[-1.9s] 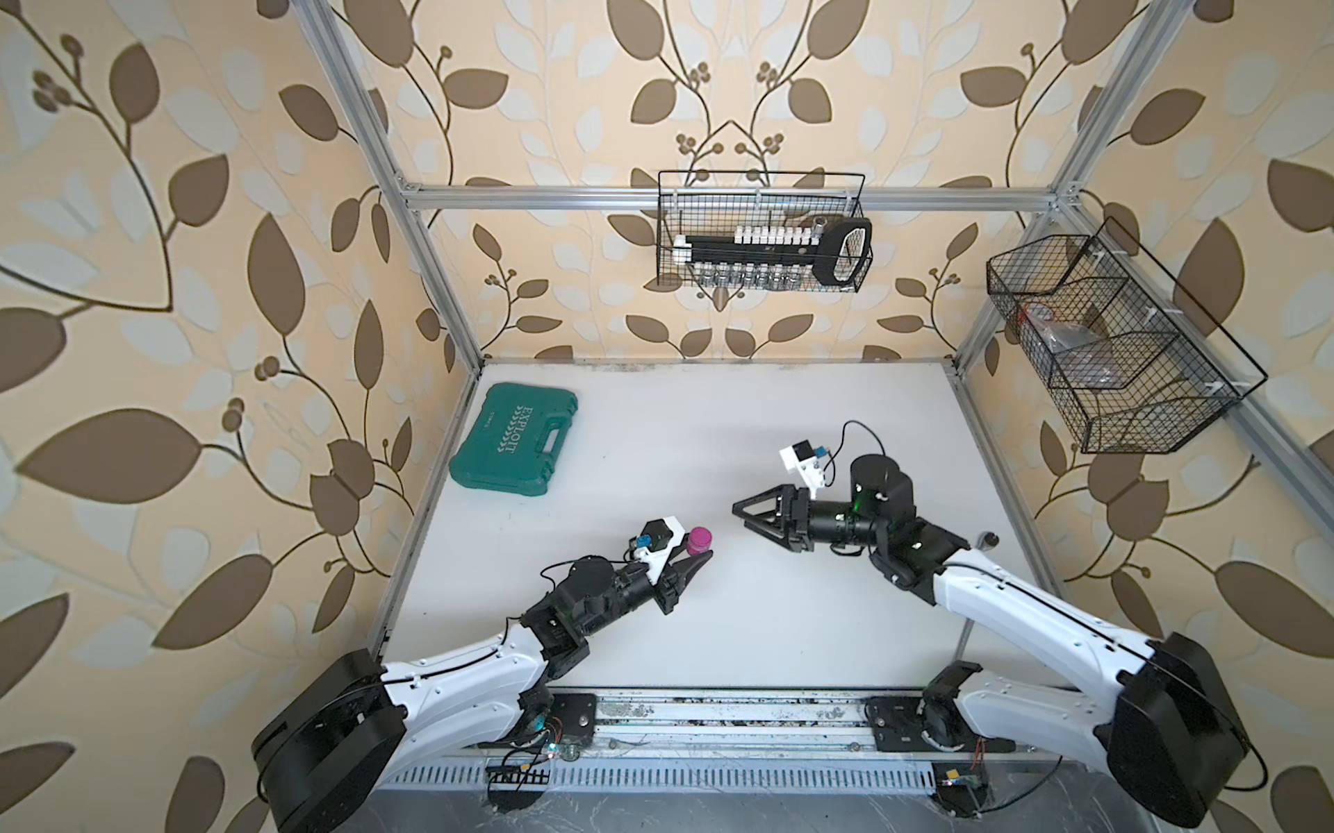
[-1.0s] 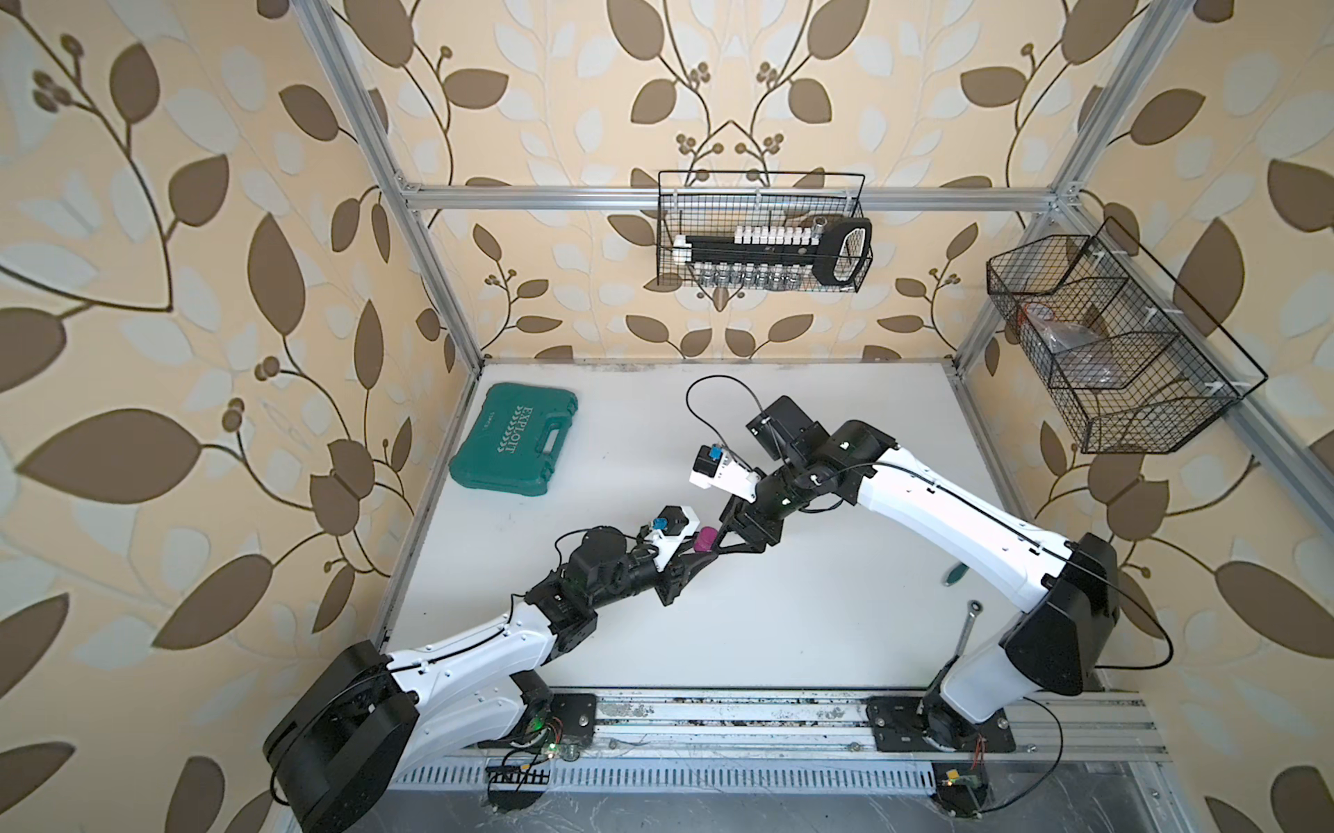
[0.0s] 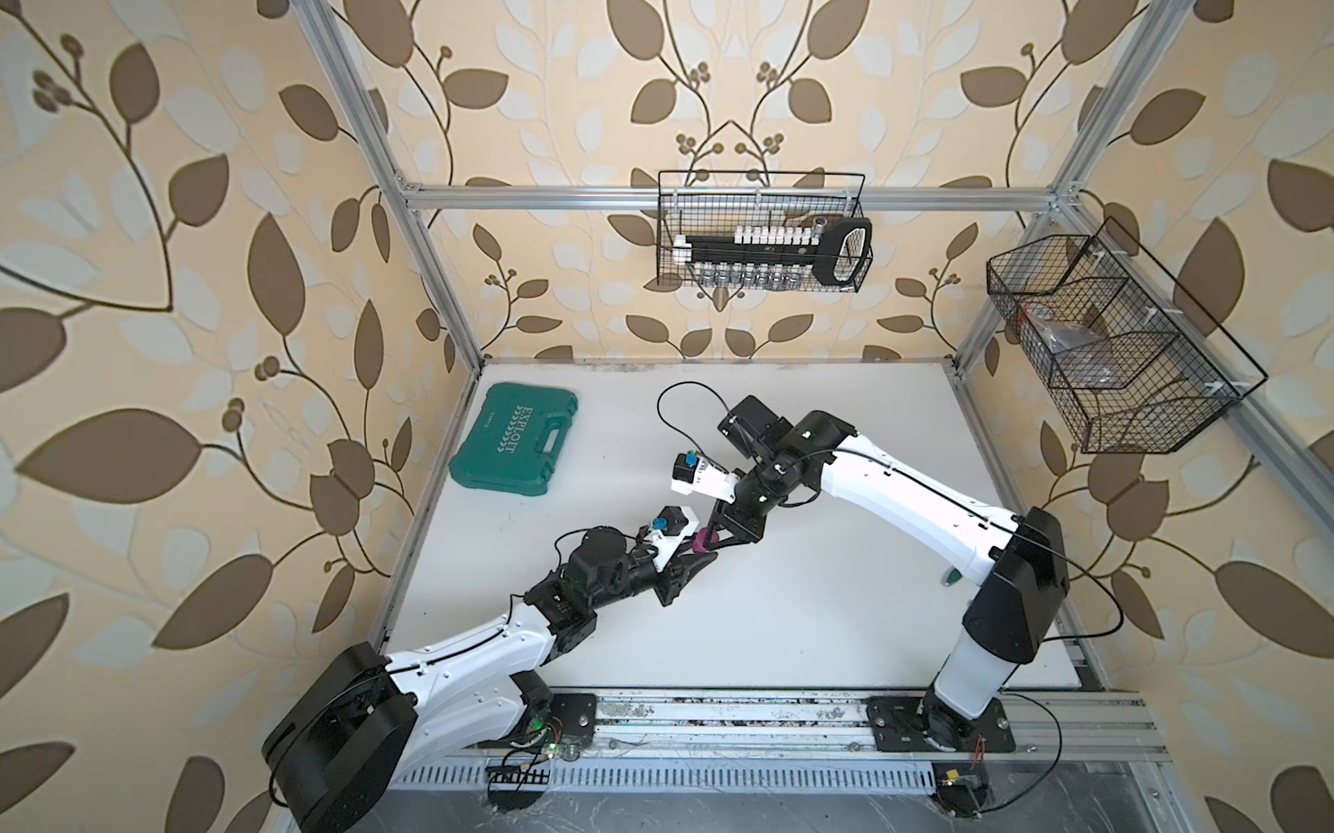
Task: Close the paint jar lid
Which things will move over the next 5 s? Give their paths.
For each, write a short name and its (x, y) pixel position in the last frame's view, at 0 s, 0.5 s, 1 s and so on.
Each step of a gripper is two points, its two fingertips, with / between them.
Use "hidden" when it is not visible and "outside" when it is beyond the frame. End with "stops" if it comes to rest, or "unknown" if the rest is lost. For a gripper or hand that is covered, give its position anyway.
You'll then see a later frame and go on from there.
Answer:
small paint jar with magenta lid: (702, 541) (688, 529) (691, 517) (712, 525) (717, 535) (717, 535) (712, 534) (701, 516) (709, 518) (721, 538) (721, 541)
robot's left gripper: (706, 539)/(715, 554) (686, 527)/(699, 539) (689, 510)/(702, 522) (715, 524)/(722, 539) (719, 534)/(725, 549) (719, 536)/(725, 551) (714, 535)/(723, 549) (705, 512)/(717, 524) (708, 514)/(718, 528) (724, 538)/(730, 553) (724, 542)/(730, 557)
robot's right gripper: (707, 544)/(711, 532) (683, 529)/(696, 522) (696, 511)/(721, 501) (735, 541)/(745, 512) (721, 551)/(723, 521) (715, 540)/(716, 523) (708, 534)/(714, 525) (689, 518)/(710, 507) (729, 485)/(751, 470) (736, 528)/(741, 499) (730, 547)/(731, 518)

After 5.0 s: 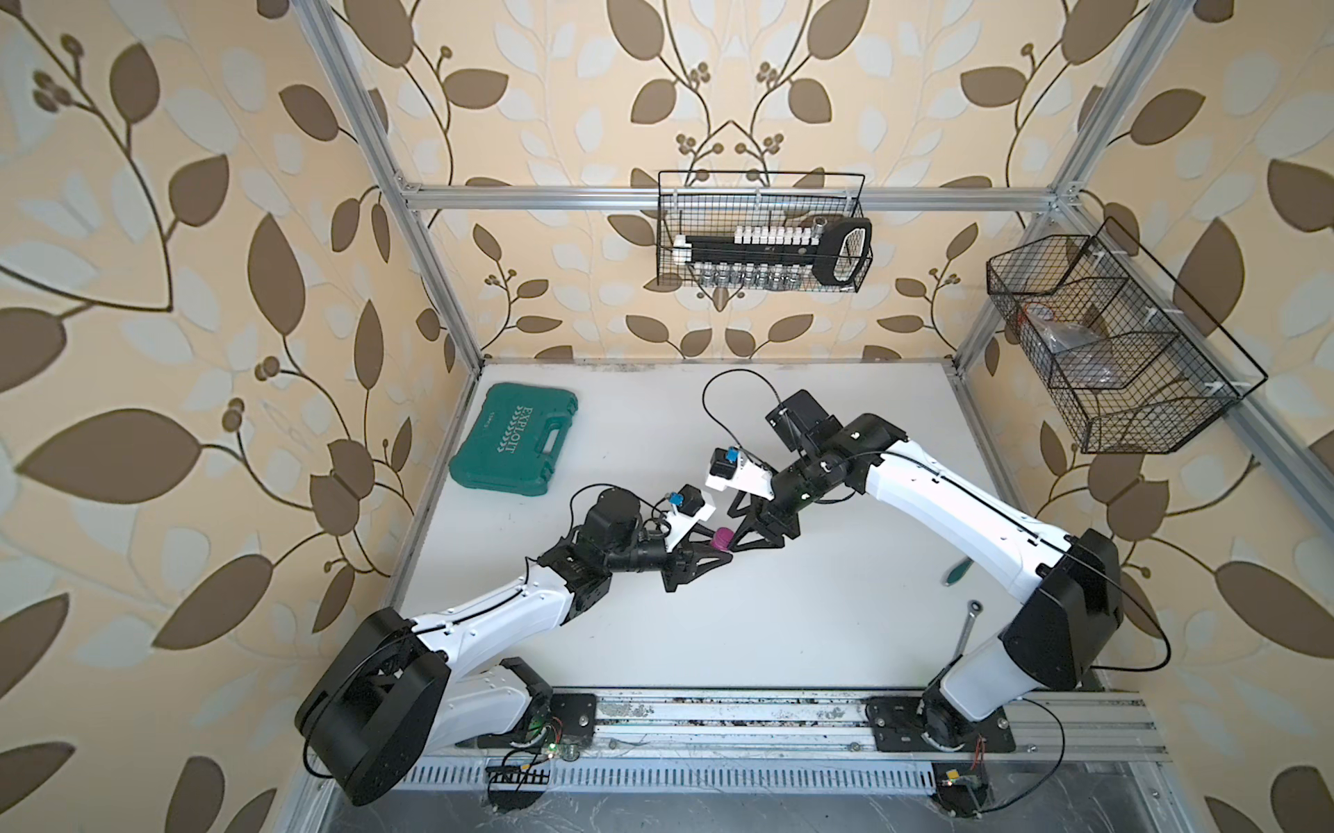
small paint jar with magenta lid: (721, 541) (721, 541) (720, 541) (705, 537) (702, 520) (721, 529) (725, 537) (725, 537) (724, 537) (722, 535) (706, 531)
robot's left gripper: (724, 542)/(730, 557) (724, 542)/(730, 557) (724, 542)/(730, 557) (708, 542)/(718, 555) (698, 523)/(710, 536) (728, 531)/(734, 545) (730, 539)/(734, 555) (730, 540)/(734, 555) (729, 542)/(733, 557) (727, 535)/(735, 550) (701, 534)/(713, 547)
robot's right gripper: (730, 547)/(731, 517) (728, 547)/(728, 527) (726, 544)/(727, 532) (706, 543)/(714, 536) (702, 530)/(722, 520) (742, 510)/(752, 490) (734, 553)/(736, 526) (728, 549)/(730, 525) (729, 547)/(730, 535) (724, 539)/(729, 530) (701, 540)/(716, 530)

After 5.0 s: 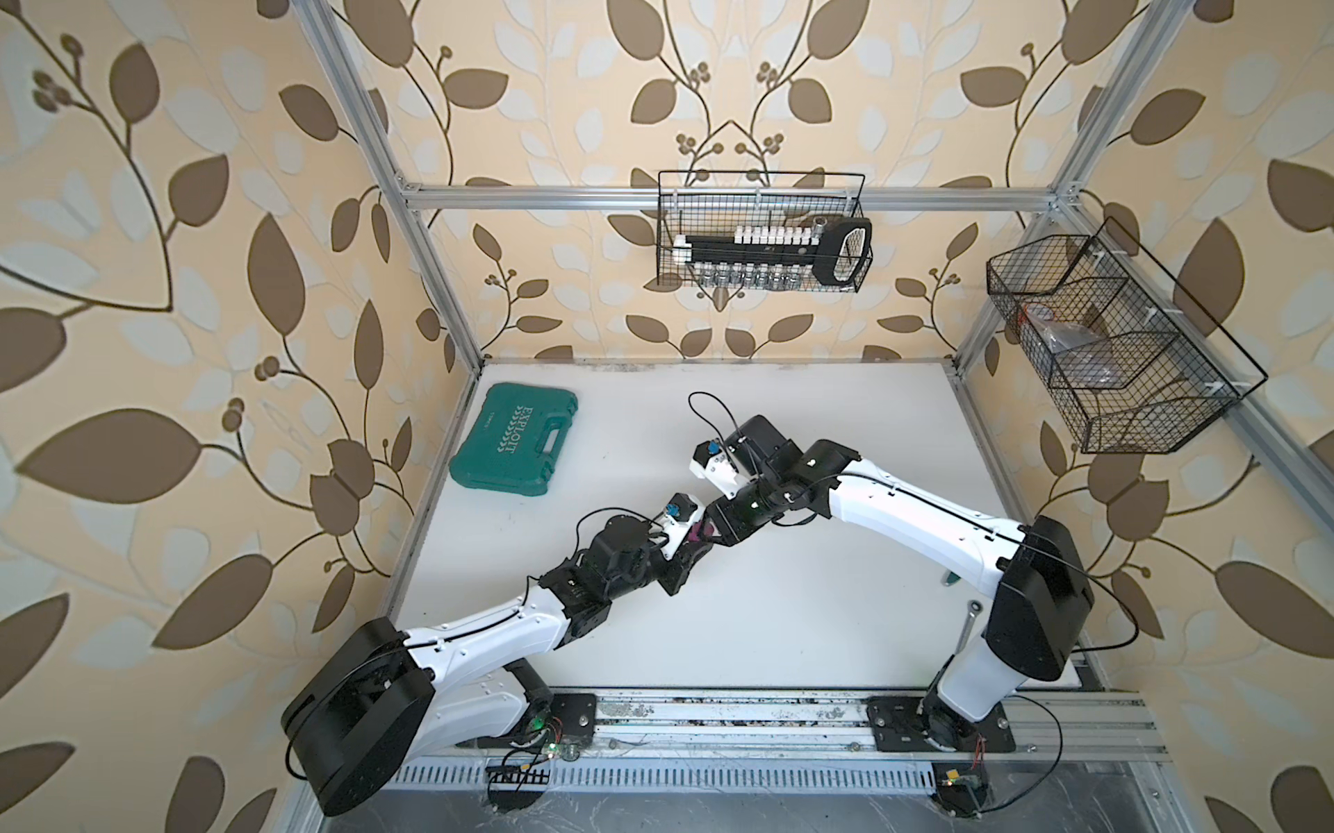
small paint jar with magenta lid: (704, 531) (714, 527) (732, 537) (732, 537) (732, 537) (732, 537) (732, 537) (729, 536) (716, 528) (704, 518) (702, 527)
robot's left gripper: (701, 533)/(712, 546) (715, 522)/(724, 538) (735, 539)/(741, 555) (736, 538)/(742, 554) (736, 539)/(742, 555) (736, 539)/(742, 556) (736, 540)/(742, 556) (735, 540)/(740, 556) (711, 529)/(723, 540) (708, 509)/(720, 522) (705, 523)/(715, 537)
robot's right gripper: (699, 538)/(716, 527) (734, 501)/(754, 482) (731, 545)/(740, 517) (736, 550)/(739, 531) (732, 542)/(736, 524) (732, 545)/(736, 527) (733, 543)/(737, 529) (731, 542)/(734, 531) (704, 528)/(715, 522) (701, 511)/(726, 501) (722, 517)/(746, 505)

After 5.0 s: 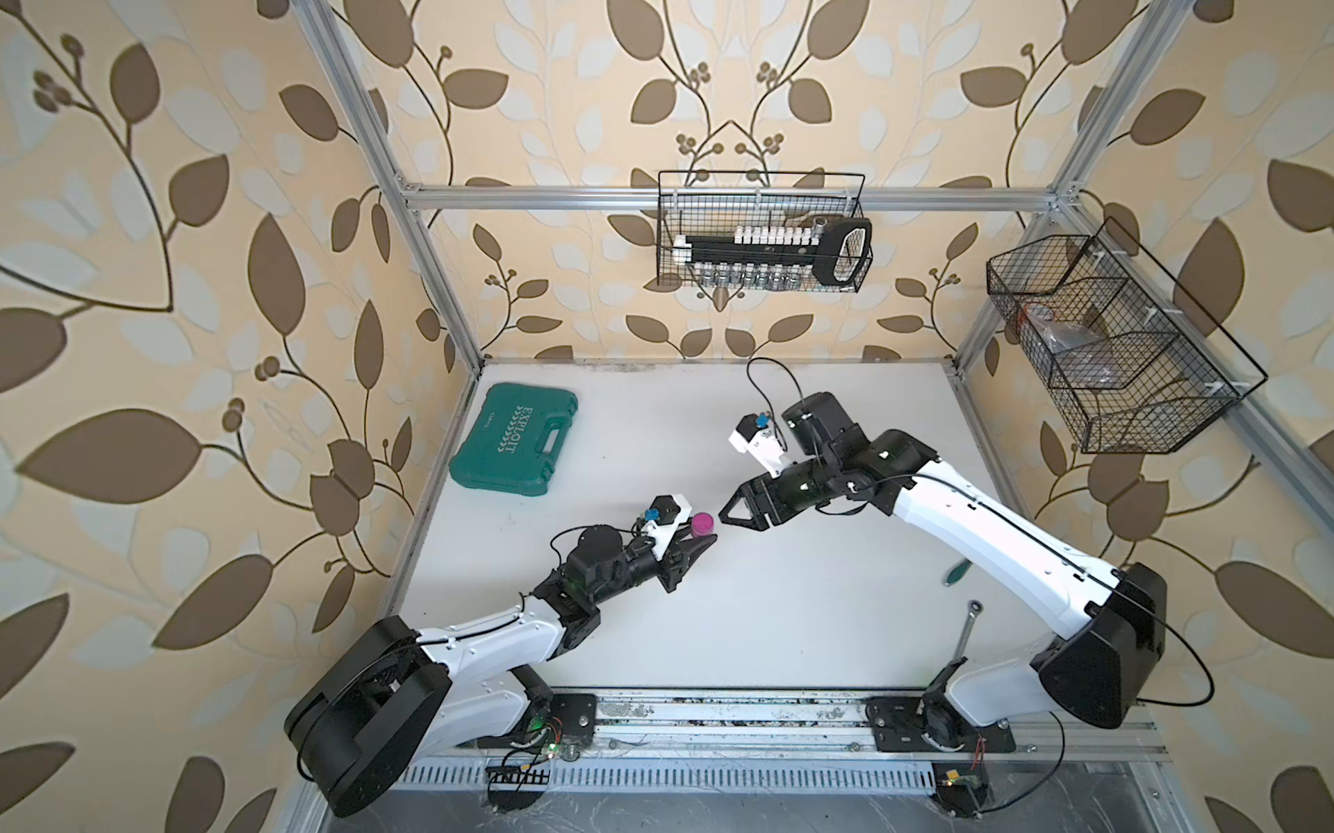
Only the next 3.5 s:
small paint jar with magenta lid: (702, 527) (702, 525) (698, 523) hidden hidden hidden hidden (748, 506)
robot's left gripper: (705, 523)/(715, 537) (704, 518)/(715, 532) (702, 517)/(713, 532) (693, 510)/(717, 537) (662, 504)/(705, 538) (619, 511)/(670, 533) (533, 498)/(587, 491) (530, 489)/(580, 484)
robot's right gripper: (722, 517)/(746, 505) (693, 532)/(719, 518) (684, 527)/(705, 517) (701, 518)/(713, 514) (738, 510)/(751, 506) (732, 509)/(764, 499) (879, 463)/(932, 473) (877, 473)/(929, 481)

